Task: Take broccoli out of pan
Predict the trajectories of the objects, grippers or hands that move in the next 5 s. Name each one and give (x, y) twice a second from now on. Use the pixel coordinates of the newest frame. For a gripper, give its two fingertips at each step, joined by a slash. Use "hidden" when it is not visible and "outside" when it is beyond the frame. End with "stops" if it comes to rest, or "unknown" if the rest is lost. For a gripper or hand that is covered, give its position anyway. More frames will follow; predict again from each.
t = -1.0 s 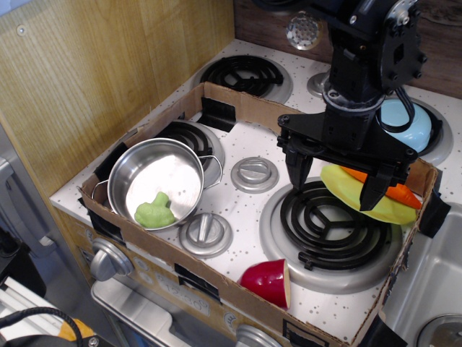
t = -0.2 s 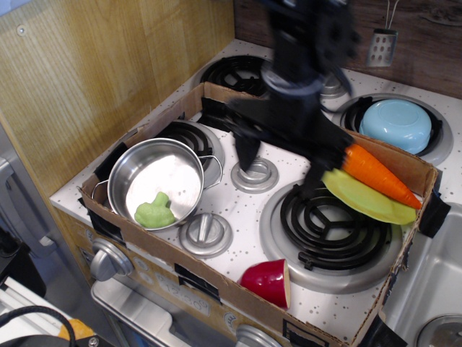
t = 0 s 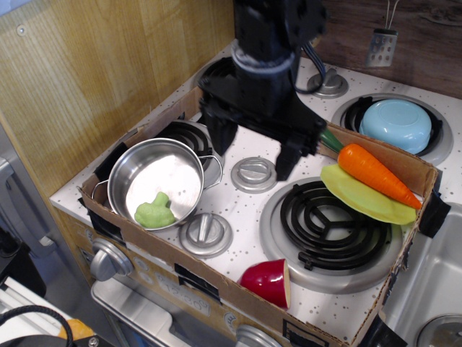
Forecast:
green toy broccoli: (154, 213) (154, 213) (154, 213) (154, 213) (154, 213) (153, 214) (149, 217) (140, 175) (179, 104) (228, 114) (232, 127)
black robot gripper: (220, 155)/(281, 180) (150, 140)/(202, 165) (131, 158)/(180, 179) (127, 177)/(178, 193) (122, 197)/(176, 208) (122, 210)/(173, 218) (126, 218)/(172, 223) (120, 178)/(162, 188) (161, 105)/(204, 121) (211, 114)/(249, 130) (217, 125)/(249, 142)

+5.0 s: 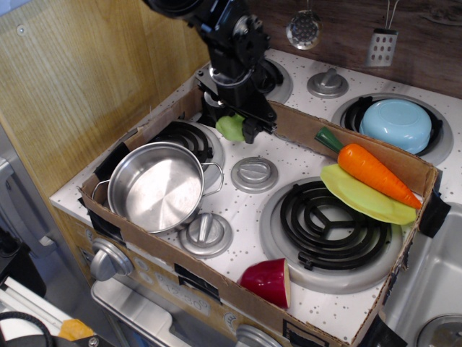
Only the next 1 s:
green toy broccoli: (232, 127) (238, 139) (239, 141)
black robot gripper: (217, 125)/(249, 142) (227, 123)/(261, 145) (220, 112)/(260, 137)

